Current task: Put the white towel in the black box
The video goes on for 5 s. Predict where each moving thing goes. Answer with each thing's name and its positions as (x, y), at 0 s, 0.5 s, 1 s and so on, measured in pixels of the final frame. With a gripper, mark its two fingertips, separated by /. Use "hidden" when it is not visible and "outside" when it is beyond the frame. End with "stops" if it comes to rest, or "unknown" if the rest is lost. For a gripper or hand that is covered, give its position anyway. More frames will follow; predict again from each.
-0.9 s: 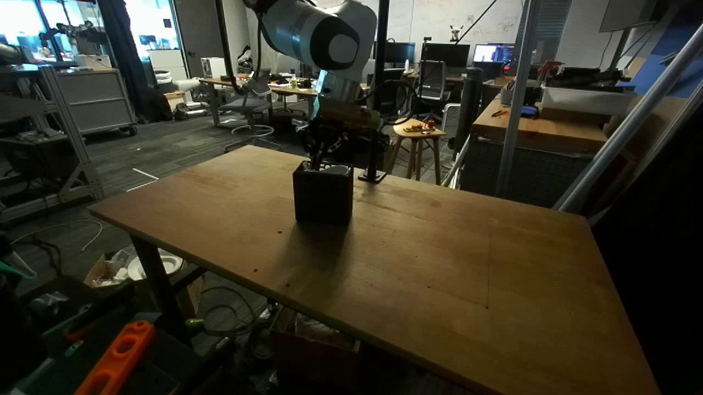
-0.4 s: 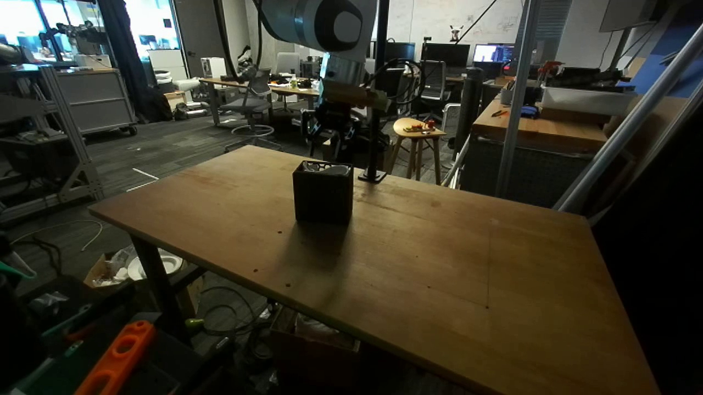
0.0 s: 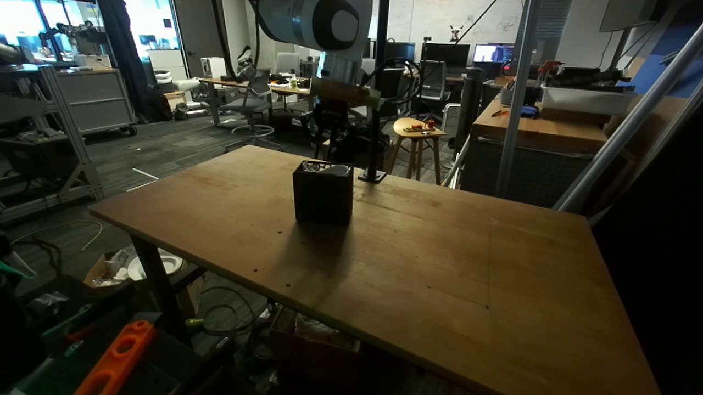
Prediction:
gripper: (328, 162)/(316, 160) (321, 161)/(321, 161) (323, 167)/(323, 166) (320, 179)/(320, 179) (312, 196)/(312, 196) (306, 201)/(306, 201) (302, 201)/(301, 201) (302, 202)/(301, 202) (301, 202)/(301, 202) (301, 195)/(301, 195) (330, 160)/(330, 160)

